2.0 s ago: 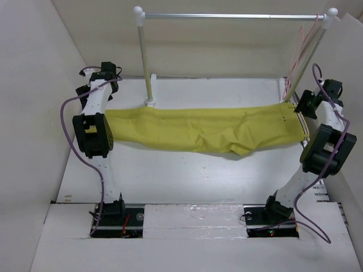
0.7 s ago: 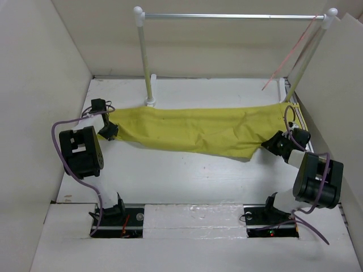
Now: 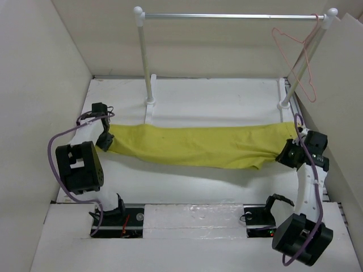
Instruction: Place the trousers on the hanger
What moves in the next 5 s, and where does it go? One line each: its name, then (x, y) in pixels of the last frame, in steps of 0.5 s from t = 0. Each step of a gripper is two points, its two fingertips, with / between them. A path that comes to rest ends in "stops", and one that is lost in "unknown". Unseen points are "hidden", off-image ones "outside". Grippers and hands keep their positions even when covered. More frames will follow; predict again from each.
yellow trousers: (202, 146) (204, 149) (204, 151) (202, 150) (197, 150) stops
robot's left gripper: (104, 150)/(105, 149) (84, 145)/(96, 131) (81, 149)/(91, 136) (76, 124)/(77, 122) (65, 144)/(78, 132) (94, 119)/(95, 119) (108, 128)/(113, 126) (112, 134)/(117, 132) (111, 135)/(116, 133) (111, 136)/(112, 136) (107, 133)/(112, 131)
robot's right gripper: (278, 158)/(280, 159) (261, 128)/(263, 128) (209, 150)/(212, 145) (200, 151)/(203, 146) (201, 149)/(203, 145) (179, 135)/(180, 134) (172, 136)/(174, 131) (176, 139)/(177, 135) (177, 139)/(178, 136) (178, 138)/(178, 138) (178, 131)/(178, 131)

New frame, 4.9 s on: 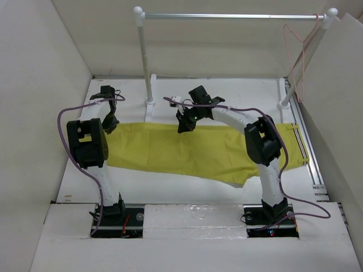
robot's left gripper: (108, 133)/(110, 132) (110, 134)/(118, 130) (114, 133)/(118, 131) (115, 133)/(116, 132) (112, 127)/(113, 126) (115, 125)/(116, 124) (99, 124)/(109, 118) (132, 136)/(142, 132) (136, 138)/(145, 132) (127, 145)/(133, 137) (118, 152)/(124, 143)
robot's right gripper: (178, 132)/(178, 132) (179, 131)/(179, 131) (179, 133)/(179, 133) (181, 131)/(181, 131) (182, 126)/(182, 126) (184, 124)/(184, 124) (188, 124)/(192, 119) (243, 132)/(245, 131) (293, 158)/(305, 166) (300, 165)/(300, 165) (309, 164)/(317, 171)

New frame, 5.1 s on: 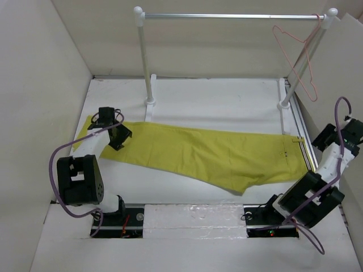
yellow trousers: (199, 154) (199, 154) (199, 154) (199, 154) (199, 154) (199, 154) (199, 154) (199, 154) (199, 153) (192, 147) (193, 140)
robot's left gripper: (123, 145)/(130, 137) (123, 126)/(130, 118) (117, 134)/(123, 127) (106, 136)/(111, 128) (106, 136)/(111, 128) (157, 116)/(164, 113) (181, 150)/(182, 151) (182, 151)/(184, 151) (179, 152)/(180, 152) (181, 159)/(183, 159) (193, 168)/(194, 168)
robot's right gripper: (314, 143)/(324, 149) (297, 134)/(305, 138) (299, 135)/(299, 135) (306, 138)/(306, 138) (306, 137)/(309, 139) (305, 141)/(314, 148) (293, 167)/(301, 180) (299, 162)/(304, 175) (303, 160)/(303, 160) (265, 115)/(265, 115) (274, 90)/(275, 90)

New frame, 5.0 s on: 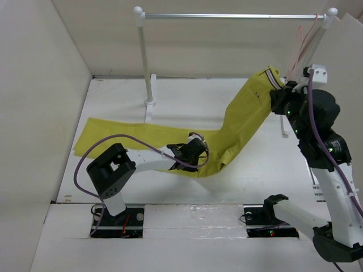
yellow trousers: (193, 140) (207, 138) (190, 144) (161, 158) stops
robot's left gripper: (193, 168)/(194, 168) (222, 169)/(223, 170) (122, 90)/(124, 88) (78, 86)/(87, 76) (128, 131)/(137, 126) (127, 152)/(133, 145) (155, 123)/(160, 120) (169, 134)/(176, 132) (174, 129)/(181, 127) (177, 132)/(184, 131) (178, 132)/(185, 131)
robot's right gripper: (274, 90)/(275, 90) (285, 71)/(285, 71) (197, 78)/(197, 78) (112, 156)/(118, 144) (195, 136)/(195, 136) (218, 165)/(218, 165) (209, 131)/(209, 131) (204, 118)/(208, 116) (303, 41)/(321, 35) (303, 76)/(320, 73) (297, 78)/(300, 77)

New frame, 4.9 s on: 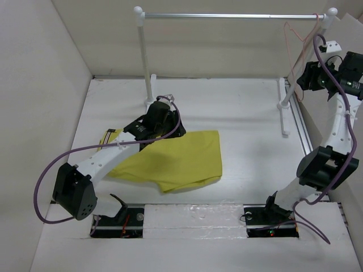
pink wire hanger: (297, 57) (288, 53) (294, 57) (279, 83) (252, 114) (243, 123) (241, 126) (235, 136) (226, 159) (226, 165) (224, 159)
robot's left gripper: (178, 132)/(185, 131) (177, 132)/(187, 131) (190, 97)/(204, 97) (235, 84)/(248, 85) (233, 103)/(247, 104) (232, 107)/(241, 107) (233, 108)/(235, 107) (226, 125)/(228, 125) (221, 144)/(223, 144) (218, 148)/(219, 147) (213, 146)/(215, 146)
robot's right gripper: (298, 80)/(307, 78) (293, 72)/(293, 72) (299, 77)/(299, 77) (282, 103)/(282, 103) (255, 132)/(255, 132) (244, 138)/(244, 138) (244, 140)/(244, 140) (240, 153)/(251, 147) (228, 154)/(237, 144) (225, 158)/(226, 157) (216, 154)/(221, 152)

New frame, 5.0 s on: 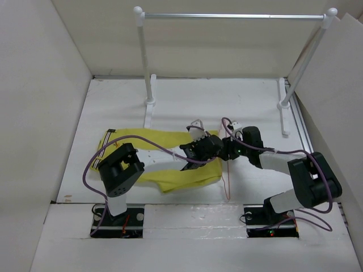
yellow trousers: (161, 158) (168, 157) (193, 151) (207, 147) (205, 144) (205, 135) (205, 130) (205, 128) (207, 123) (231, 106) (263, 86)
pink wire hanger: (225, 159) (219, 157) (208, 157) (202, 157) (202, 148) (208, 130) (210, 119) (210, 115) (217, 104) (242, 81) (268, 60)
robot's left gripper: (213, 146)/(215, 146) (207, 144)/(208, 143) (194, 146)/(196, 146) (192, 145)/(193, 144) (197, 140)/(199, 140) (202, 116)/(204, 116) (207, 94)/(209, 94) (208, 96)/(211, 96) (207, 75)/(226, 73) (184, 73)/(206, 70) (176, 90)/(196, 88)
robot's right gripper: (216, 154)/(222, 152) (225, 148)/(225, 148) (248, 133)/(248, 133) (258, 124)/(258, 124) (251, 134)/(258, 134) (221, 133)/(231, 125) (200, 125)/(208, 119) (198, 121)/(199, 121) (207, 111)/(208, 111) (234, 77)/(234, 77) (269, 54)/(269, 54)

